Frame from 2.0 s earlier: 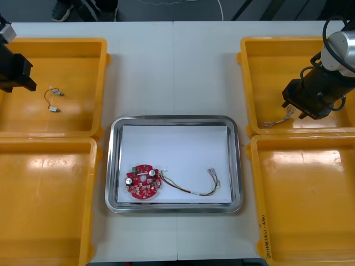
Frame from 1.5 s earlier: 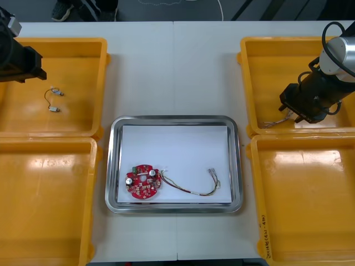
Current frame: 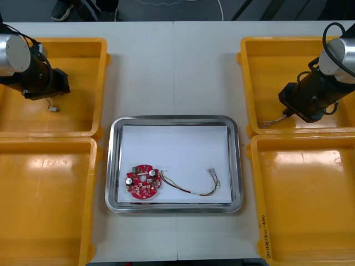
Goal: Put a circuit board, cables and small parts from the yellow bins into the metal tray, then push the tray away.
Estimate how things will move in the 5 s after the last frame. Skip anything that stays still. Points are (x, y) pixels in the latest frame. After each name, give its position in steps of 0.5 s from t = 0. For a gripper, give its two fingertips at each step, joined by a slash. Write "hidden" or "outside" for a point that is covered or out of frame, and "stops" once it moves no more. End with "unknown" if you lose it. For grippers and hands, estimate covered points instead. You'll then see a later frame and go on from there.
small silver motor with wire: (57, 91) hidden (53, 96) (37, 91) (20, 86) (17, 67) (30, 67) (66, 84) stops
small silver motor with wire: (52, 106) (52, 106) (51, 105) (44, 100) (38, 95) (35, 81) (48, 86) (77, 115) stops
thin twisted cable bundle with black connector: (283, 115) (287, 111) (294, 108) (295, 108) (297, 108) (297, 108) (296, 108) (292, 108) (291, 108) (290, 109) (289, 104)
robot's left gripper: (71, 90)/(55, 94) (66, 91)/(58, 93) (64, 94)/(60, 95) (55, 89)/(51, 89) (28, 84)/(24, 84) (30, 63)/(26, 63) (32, 60)/(25, 61) (33, 58)/(12, 60) (26, 63)/(3, 64) (46, 62)/(27, 65) (62, 73)/(44, 76)
robot's right gripper: (283, 114)/(283, 115) (290, 108)/(290, 108) (301, 100)/(302, 100) (300, 100)/(304, 103) (296, 98)/(309, 108) (291, 101)/(306, 111) (287, 110)/(301, 120) (283, 109)/(296, 118) (285, 109)/(293, 116) (289, 112)/(289, 112) (289, 116)/(290, 116)

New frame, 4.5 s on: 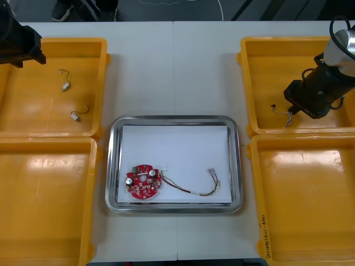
thin twisted cable bundle with black connector: (290, 109) (289, 104) (289, 100) (285, 97) (271, 97) (257, 98) (251, 101) stops
robot's left gripper: (46, 62)/(27, 65) (62, 73)/(44, 76) (76, 78)/(60, 82) (77, 80)/(61, 83) (78, 84)/(63, 87) (75, 85)/(72, 85) (66, 86)/(63, 86) (51, 74)/(47, 74) (62, 82)/(57, 83) (81, 97)/(77, 97) (110, 108)/(106, 109)
robot's right gripper: (289, 112)/(289, 112) (289, 116)/(290, 116) (290, 104)/(290, 104) (284, 92)/(284, 92) (266, 88)/(267, 88) (253, 93)/(254, 93) (249, 103)/(250, 103) stops

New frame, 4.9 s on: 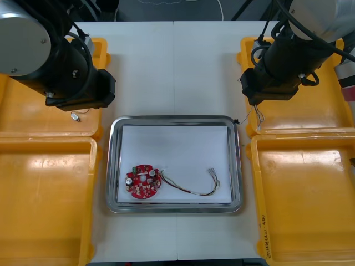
thin twisted cable bundle with black connector: (251, 103) (251, 103) (251, 103) (251, 103) (251, 103) (251, 103) (251, 103) (251, 103) (248, 106) (230, 116) (213, 125)
robot's left gripper: (107, 106)/(103, 106) (121, 124)/(117, 124) (125, 136)/(121, 136) (139, 140)/(135, 140) (140, 145)/(137, 145) (140, 149)/(137, 149) (148, 151)/(131, 149) (140, 132)/(122, 130) (125, 102)/(105, 103) (89, 80)/(69, 83) (64, 87)/(44, 92)
robot's right gripper: (249, 104)/(250, 104) (249, 104)/(250, 104) (249, 104)/(250, 104) (249, 104)/(250, 104) (249, 104)/(250, 104) (249, 104)/(250, 104) (249, 104)/(250, 104) (249, 104)/(250, 104) (246, 107)/(246, 107) (232, 116)/(232, 116) (213, 129)/(213, 129)

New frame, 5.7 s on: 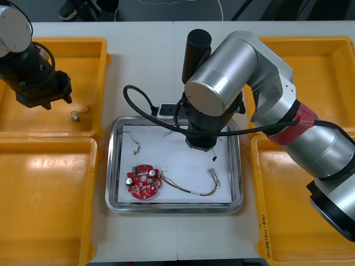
small silver motor with wire: (77, 115) (77, 115) (77, 115) (77, 115) (77, 115) (77, 116) (63, 110) (69, 93) (81, 74) (112, 86) (134, 107)
thin twisted cable bundle with black connector: (195, 138) (194, 142) (192, 145) (193, 146) (192, 147) (190, 147) stops
robot's left gripper: (72, 102)/(54, 107) (77, 105)/(61, 110) (86, 109)/(70, 115) (87, 116)/(71, 121) (87, 117)/(71, 122) (80, 118)/(76, 119) (63, 111)/(59, 112) (61, 82)/(57, 84) (83, 77)/(79, 78) (114, 89)/(110, 91) (135, 111)/(131, 113)
robot's right gripper: (196, 138)/(196, 137) (196, 141)/(196, 141) (196, 145)/(196, 144) (197, 147)/(198, 146) (196, 153)/(196, 142) (196, 159)/(197, 143) (205, 148)/(207, 132) (220, 141)/(227, 125) (233, 130)/(247, 118) (264, 131)/(280, 123) (282, 148)/(301, 144)

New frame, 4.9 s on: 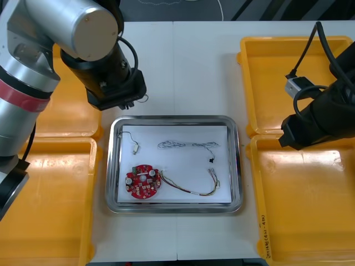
small silver motor with wire: (132, 104) (141, 119) (145, 138) hidden (148, 141) stops
robot's left gripper: (133, 107)/(128, 108) (143, 120)/(139, 121) (147, 138)/(143, 139) (150, 143)/(146, 144) (157, 141)/(140, 145) (149, 119)/(130, 125) (127, 93)/(108, 101) (84, 89)/(64, 92) (43, 91)/(21, 93) (23, 128)/outside (10, 149)/outside
robot's right gripper: (279, 145)/(298, 140) (294, 152)/(314, 151) (293, 154)/(313, 154) (294, 159)/(314, 160) (294, 159)/(314, 160) (294, 159)/(314, 160) (294, 159)/(314, 160) (294, 159)/(314, 160) (294, 160)/(314, 161) (293, 160)/(312, 161) (291, 157)/(308, 152)

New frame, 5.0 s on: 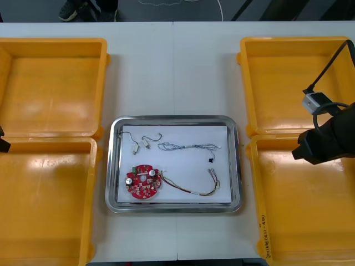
robot's left gripper: (10, 149)/outside (16, 158)/outside (10, 165)/outside stops
robot's right gripper: (291, 157)/(308, 152) (269, 157)/(280, 144) (239, 165)/(245, 147) (206, 175)/(208, 155) (191, 189)/(191, 168) (184, 197)/(182, 177) (181, 206)/(178, 186) (178, 213)/(175, 193) (175, 220)/(173, 200) (172, 219)/(171, 198) (171, 220)/(170, 200)

